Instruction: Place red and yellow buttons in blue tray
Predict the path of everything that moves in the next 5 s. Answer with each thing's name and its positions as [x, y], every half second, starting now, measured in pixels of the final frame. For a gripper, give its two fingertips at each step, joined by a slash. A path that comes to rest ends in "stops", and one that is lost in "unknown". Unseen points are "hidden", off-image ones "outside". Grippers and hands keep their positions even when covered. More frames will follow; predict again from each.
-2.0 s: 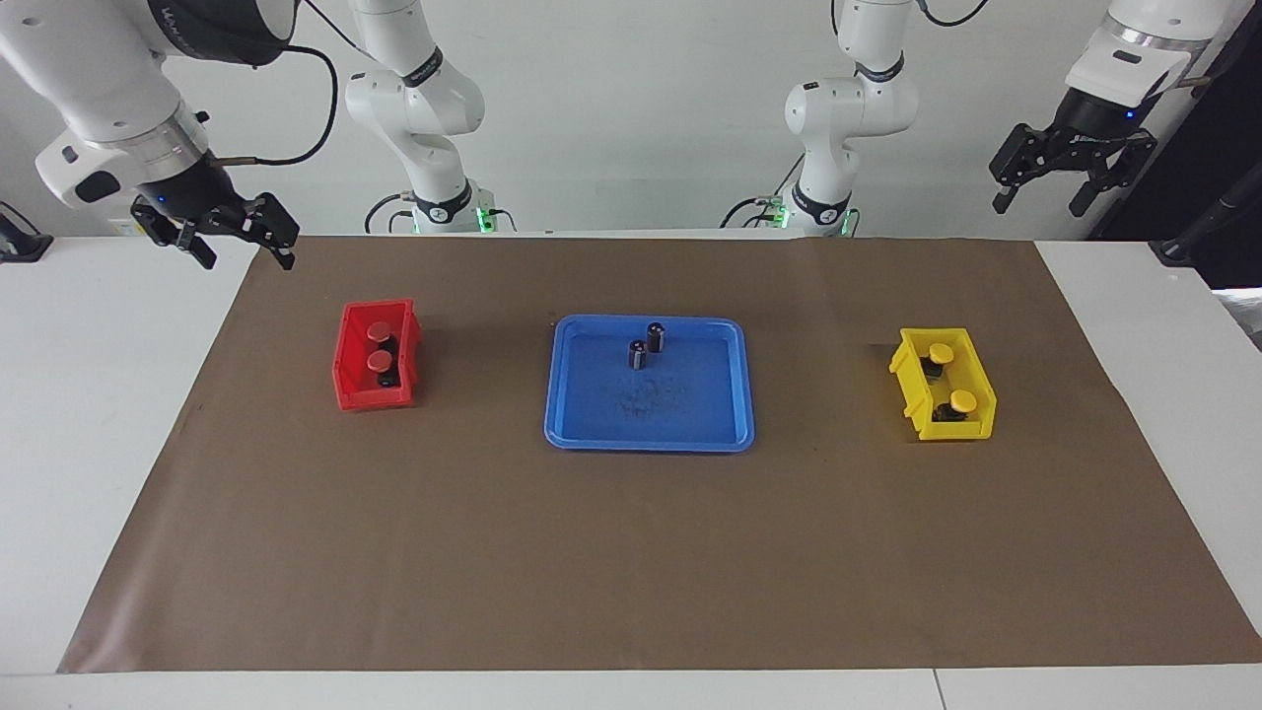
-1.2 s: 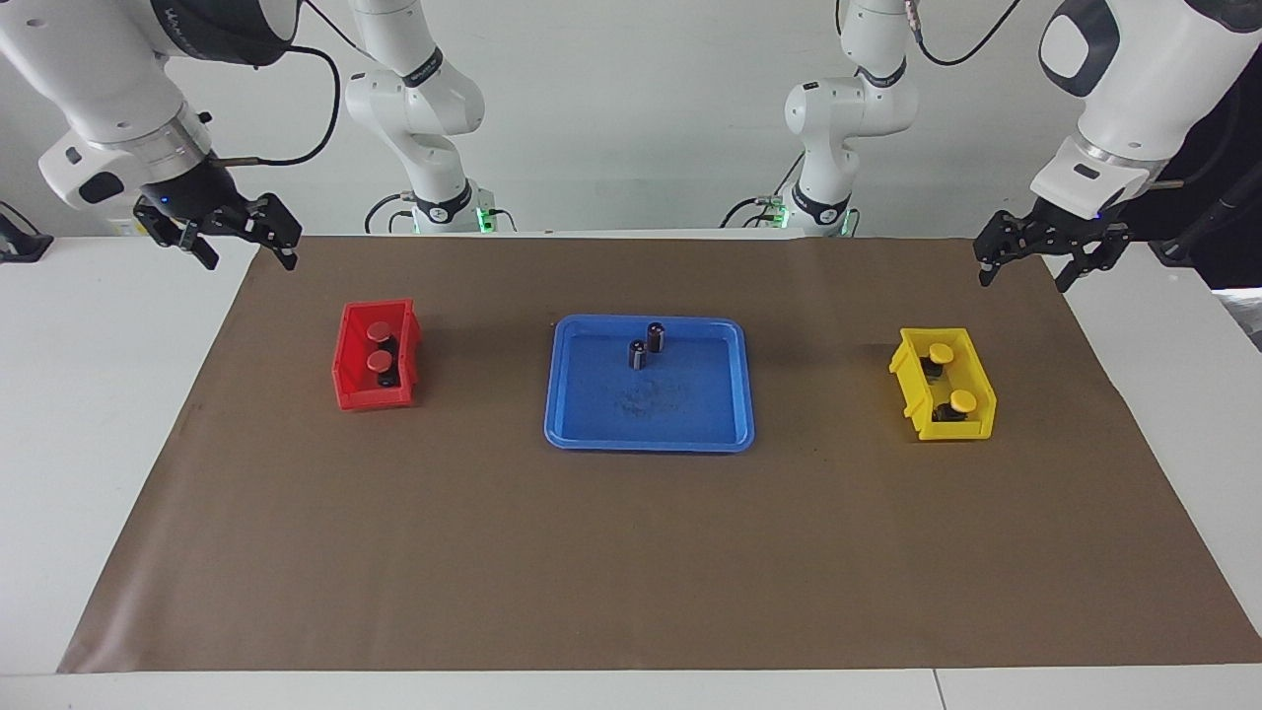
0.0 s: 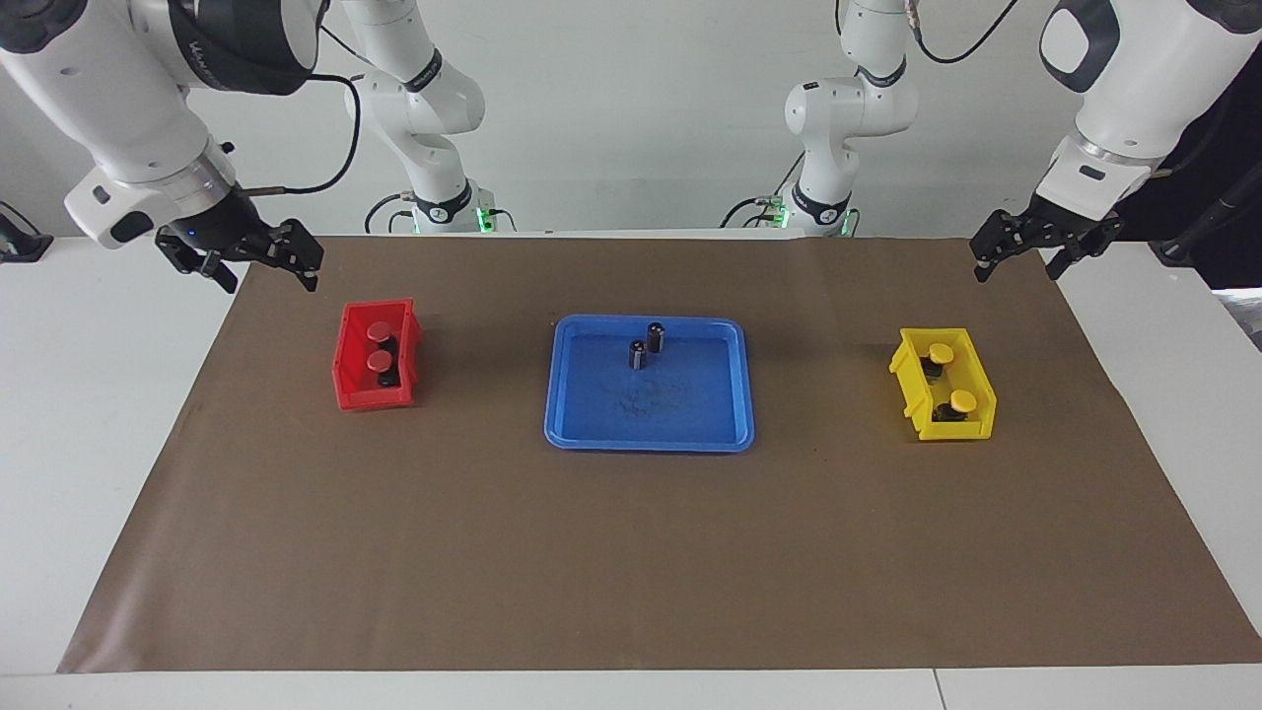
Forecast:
robot's left gripper: [985, 277]/[1052, 274] [984, 273]/[1051, 272] [984, 272]/[1051, 272] [985, 272]/[1052, 272] [983, 277]/[1049, 277] [972, 300]/[1036, 299] [968, 308]/[1032, 307] [973, 305]/[1037, 304] [977, 304]/[1041, 303] [977, 304]/[1041, 303] [988, 303]/[1053, 302]
robot's right gripper: [234, 285]/[308, 284] [331, 357]/[398, 356] [355, 367]/[400, 365] [349, 363]/[388, 360] [357, 361]/[394, 358] [358, 364]/[394, 360] [352, 364]/[388, 359] [356, 365]/[391, 360] stops

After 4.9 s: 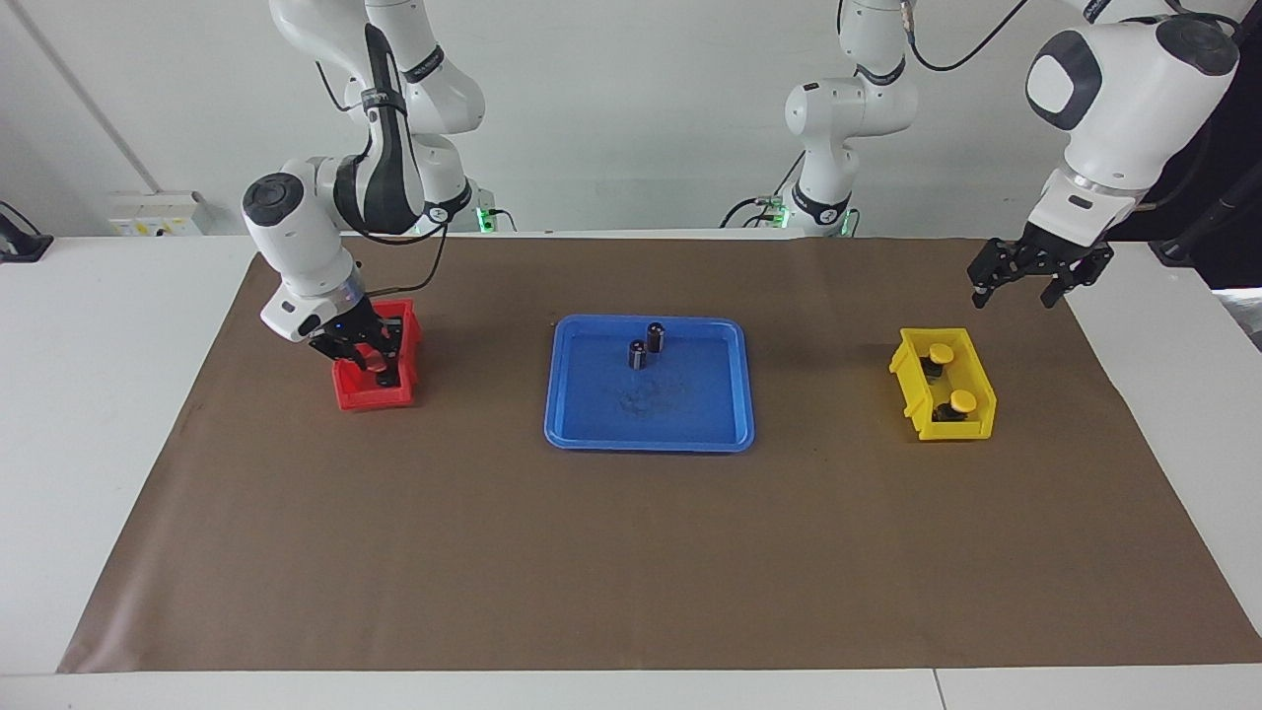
red push button: [383, 369] [368, 355] [419, 353] [564, 385] [633, 407] stops
yellow push button: [956, 406] [956, 406] [956, 406] [956, 406] [956, 406] [956, 406] [956, 393] [856, 359] [732, 372] [691, 396] [679, 400]
robot's left gripper: [982, 303]/[1047, 302] [988, 304]/[1052, 303] [964, 345]/[1024, 344] [951, 389]/[996, 388] [946, 402]/[984, 402] [945, 404]/[976, 404] [957, 398]/[982, 397] [857, 352]/[884, 351] [705, 360]/[730, 360] [680, 393]/[703, 393] [667, 395]/[691, 395]
robot's right gripper: [364, 367]/[389, 364] [351, 359]/[376, 354] [370, 344]/[400, 340] [587, 381]/[614, 382] [620, 408]/[645, 410] [619, 399]/[644, 402] [570, 397]/[615, 402] [374, 332]/[421, 330] [340, 318]/[380, 312] [349, 331]/[386, 325] [357, 336]/[393, 330]

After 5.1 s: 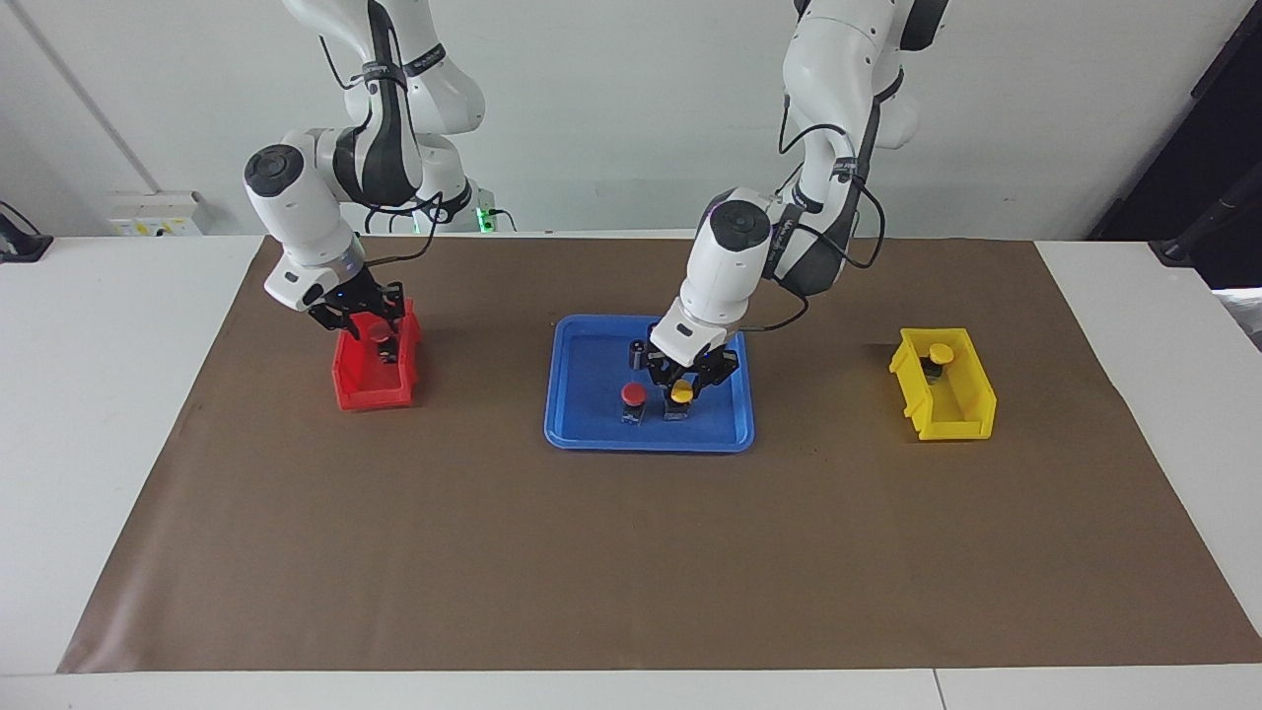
red push button: [383, 341] [383, 341] [383, 341] [374, 331] [423, 331] [568, 373] [576, 393] [578, 400] stops
yellow push button: [937, 361] [937, 361] [937, 361] [937, 361] [937, 361] [937, 361] [937, 361] [937, 361] [935, 360] [864, 343] [774, 351]
robot's left gripper: [667, 395]/[692, 395] [686, 376]/[736, 373] [817, 371]/[874, 368] [956, 375]/[1011, 373] [945, 369]/[989, 368] [931, 356]/[970, 356] [925, 362]/[964, 362] [931, 363]/[962, 363] [933, 365]/[955, 365] [924, 338]/[950, 338] [738, 349]/[762, 345]
robot's right gripper: [358, 337]/[394, 330] [361, 338]/[396, 332] [367, 338]/[392, 334] [357, 326]/[382, 322] [399, 319]/[428, 316] [552, 367]/[579, 365] [563, 388]/[589, 386] [563, 395]/[588, 394] [567, 397]/[593, 396] [536, 398]/[589, 397] [405, 334]/[472, 347]

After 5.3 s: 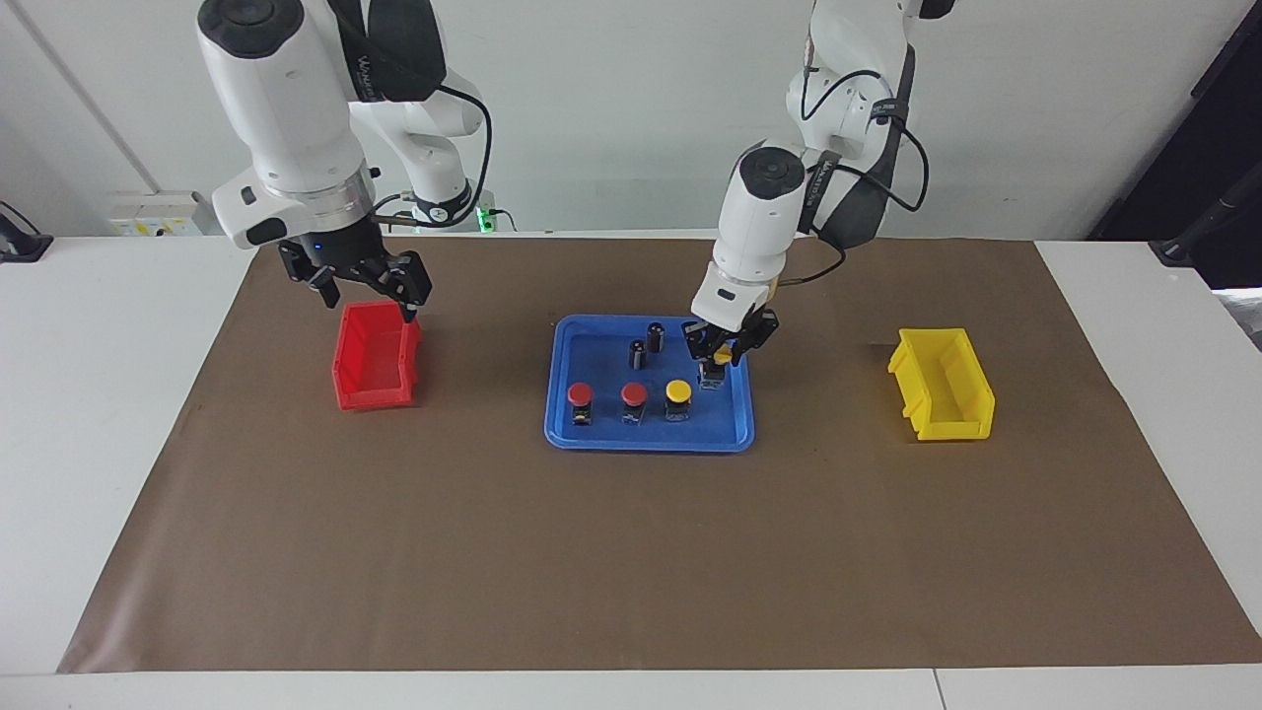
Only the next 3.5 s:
yellow push button: [716, 367] [712, 388] [719, 399] stops
robot's left gripper: [709, 367]/[732, 363] [704, 389]/[727, 385] [710, 398]/[732, 394] [719, 405]/[743, 400] [714, 404]/[754, 394] [747, 355]/[803, 347] [852, 312]/[916, 311] [955, 276]/[1023, 275]
robot's right gripper: [335, 303]/[406, 317] [219, 270]/[294, 281] [164, 245]/[236, 253] [174, 240]/[245, 247] [181, 246]/[252, 253] stops

